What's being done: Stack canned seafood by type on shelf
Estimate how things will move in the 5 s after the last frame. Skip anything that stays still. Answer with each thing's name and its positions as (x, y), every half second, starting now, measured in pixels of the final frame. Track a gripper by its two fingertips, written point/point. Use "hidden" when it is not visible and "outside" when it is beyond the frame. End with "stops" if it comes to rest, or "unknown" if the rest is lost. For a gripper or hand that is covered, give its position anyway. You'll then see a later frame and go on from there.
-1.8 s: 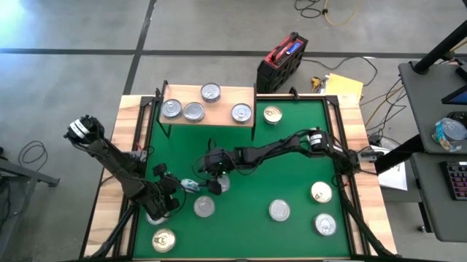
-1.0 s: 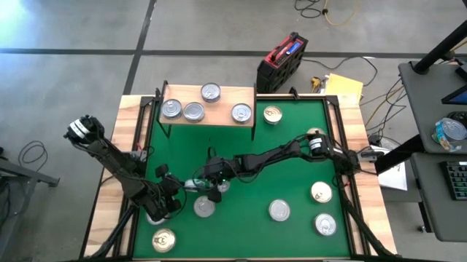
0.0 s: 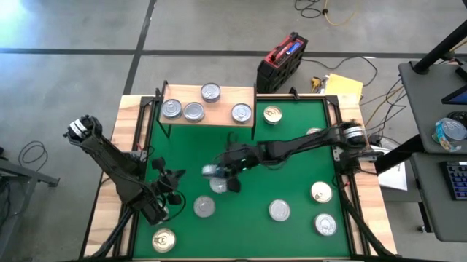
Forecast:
teal-labeled can: (212, 172) (221, 168) (231, 164) (230, 158) (229, 153) (226, 153) (223, 151) (221, 150) (217, 150) (214, 151) (211, 151)
robot's left gripper: (185, 170)/(185, 170) (198, 175)/(198, 175) (211, 171)/(211, 171) (212, 163)/(212, 163) (207, 172)/(207, 172) (217, 167)/(216, 169) (218, 161)/(215, 162) (217, 157)/(215, 158) (215, 155)/(214, 156) (214, 152)/(212, 153) (213, 152)/(213, 153)
robot's right gripper: (214, 175)/(214, 169) (229, 161)/(229, 155) (233, 165)/(233, 161) (235, 160)/(233, 158) (234, 152)/(232, 151) (232, 151)/(229, 151) (228, 150)/(226, 149) (225, 150)/(223, 149) (223, 150)/(222, 150) (218, 151)/(217, 151) (219, 149)/(216, 150)

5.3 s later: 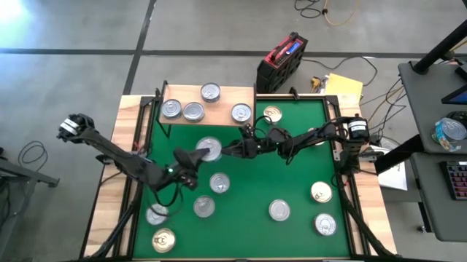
teal-labeled can: (209, 149) (196, 143) (186, 128) (198, 147) (188, 126) (176, 116) (169, 116) (167, 113) (167, 109) stops
robot's left gripper: (209, 150)/(210, 153) (195, 142)/(196, 148) (187, 127)/(187, 131) (197, 146)/(197, 151) (184, 118)/(186, 123) (178, 111)/(179, 115) (167, 114)/(169, 118) (166, 111)/(168, 116) (167, 108)/(168, 112) stops
robot's right gripper: (221, 153)/(217, 152) (224, 157)/(218, 154) (224, 158)/(218, 153) (225, 157)/(218, 150) (222, 158)/(218, 149) (219, 154)/(216, 144) (222, 144)/(219, 134) stops

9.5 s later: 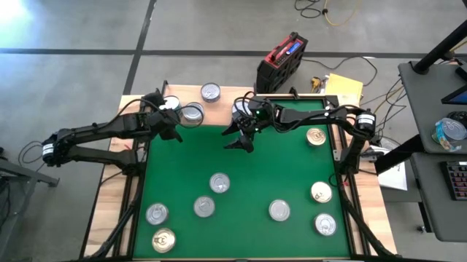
robot's left gripper: (167, 101)/(172, 114) (167, 102)/(172, 115) (165, 103)/(170, 116) (177, 119)/(180, 133) (185, 153)/(190, 169) (190, 172)/(194, 188) (196, 177)/(201, 190) (199, 179)/(202, 186) (204, 185)/(204, 185) (206, 183)/(206, 183) (204, 174)/(204, 174)
robot's right gripper: (224, 148)/(221, 136) (224, 148)/(221, 136) (224, 148)/(221, 136) (224, 149)/(221, 137) (221, 163)/(223, 147) (236, 179)/(240, 163) (249, 190)/(255, 176) (243, 186)/(249, 170) (238, 180)/(240, 168) (234, 173)/(234, 170) (231, 169)/(231, 168)

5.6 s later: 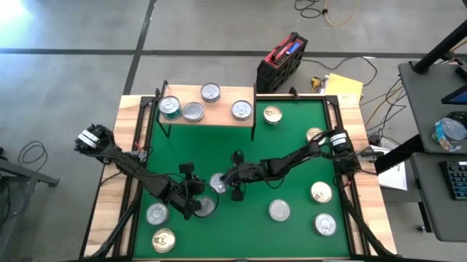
silver pull-tab can: (220, 183) (221, 181) (227, 181) (228, 182) (225, 186) (224, 188) (224, 188) (228, 187) (231, 186) (233, 188) (236, 190)
robot's left gripper: (205, 181)/(205, 181) (210, 190)/(210, 190) (214, 184)/(214, 184) (216, 185)/(216, 185) (220, 184)/(220, 184) (221, 179)/(221, 179) (218, 187)/(218, 187) (219, 191)/(219, 191) (219, 191)/(219, 191) (220, 197)/(220, 197) (219, 195)/(219, 195)
robot's right gripper: (220, 180)/(220, 180) (221, 178)/(221, 178) (230, 172)/(230, 172) (236, 172)/(236, 171) (235, 183)/(235, 182) (235, 190)/(235, 190) (226, 182)/(226, 182) (228, 181)/(228, 181) (237, 192)/(237, 191) (237, 199)/(237, 198) (234, 206)/(234, 206)

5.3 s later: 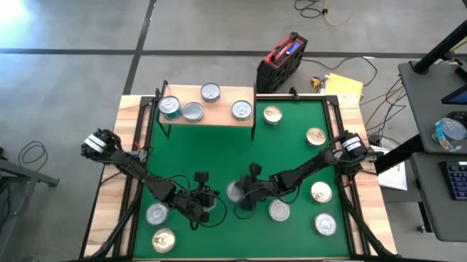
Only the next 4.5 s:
silver pull-tab can: (237, 191) (240, 182) (239, 181) (238, 182) stops
robot's left gripper: (219, 193)/(219, 193) (219, 193)/(219, 193) (214, 196)/(214, 196) (196, 190)/(196, 190) (194, 186)/(194, 186) (200, 198)/(200, 198) (209, 199)/(209, 199) (212, 188)/(212, 188) (216, 182)/(216, 182) (215, 181)/(215, 181)
robot's right gripper: (235, 184)/(235, 184) (242, 174)/(242, 174) (255, 166)/(256, 166) (253, 171)/(253, 171) (247, 179)/(247, 179) (249, 177)/(249, 177) stops

